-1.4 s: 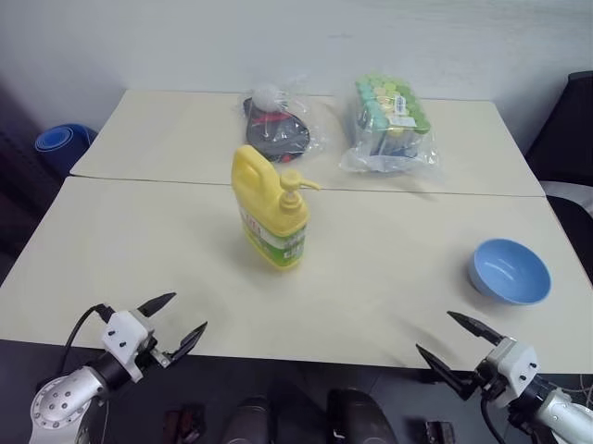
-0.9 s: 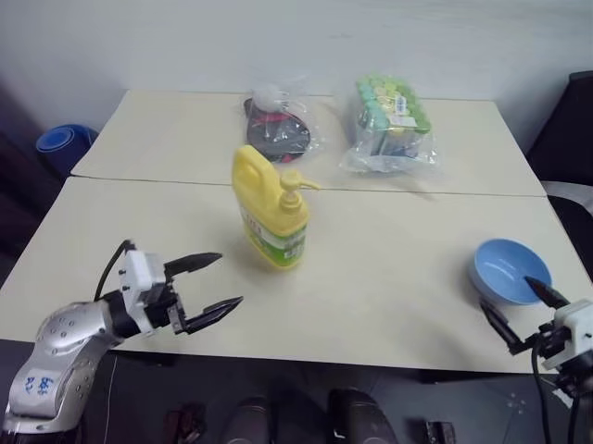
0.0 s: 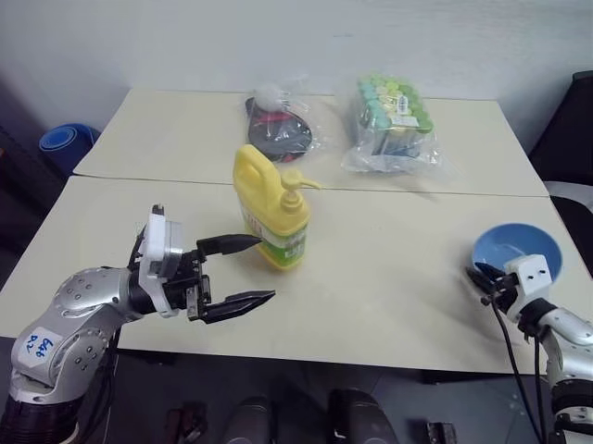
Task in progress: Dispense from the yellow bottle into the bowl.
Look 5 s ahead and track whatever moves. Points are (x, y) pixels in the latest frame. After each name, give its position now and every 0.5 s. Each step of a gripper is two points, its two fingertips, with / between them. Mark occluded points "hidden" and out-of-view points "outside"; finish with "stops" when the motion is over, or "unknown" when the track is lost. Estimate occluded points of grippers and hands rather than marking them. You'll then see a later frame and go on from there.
blue bowl: (516, 256) (510, 250) (510, 247) (516, 247) (498, 234) (449, 212) (405, 208) (361, 203) (350, 202) (348, 201) (377, 212)
left gripper: (262, 240)/(275, 292) (263, 239)/(276, 292) (269, 246)/(281, 300) (270, 247)/(281, 300) (261, 237)/(273, 289) (265, 205)/(274, 249) (290, 180)/(296, 207) (315, 156)/(319, 165) (319, 158)/(321, 164) (319, 166)/(321, 172) (266, 205)/(276, 222)
right gripper: (465, 269)/(474, 263) (465, 258)/(481, 250) (461, 250)/(495, 234) (464, 246)/(488, 236) (458, 242)/(472, 237) (420, 236)/(430, 228) (382, 238)/(391, 227) (345, 239)/(352, 227) (334, 238)/(341, 225) (330, 236)/(338, 223) (358, 257)/(368, 233)

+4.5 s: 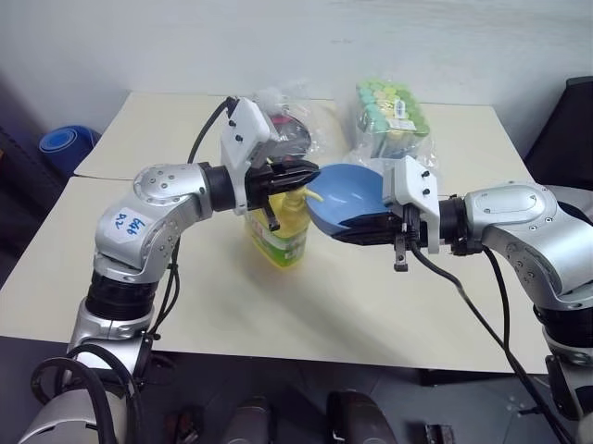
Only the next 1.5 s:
blue bowl: (348, 201) (377, 212) (405, 223) (427, 232)
left gripper: (319, 166)/(321, 172) (266, 205)/(276, 222) (214, 244)/(231, 272) (172, 276)/(195, 312)
right gripper: (330, 236)/(338, 223) (358, 257)/(368, 233) (386, 277)/(397, 243) (409, 294)/(421, 252)

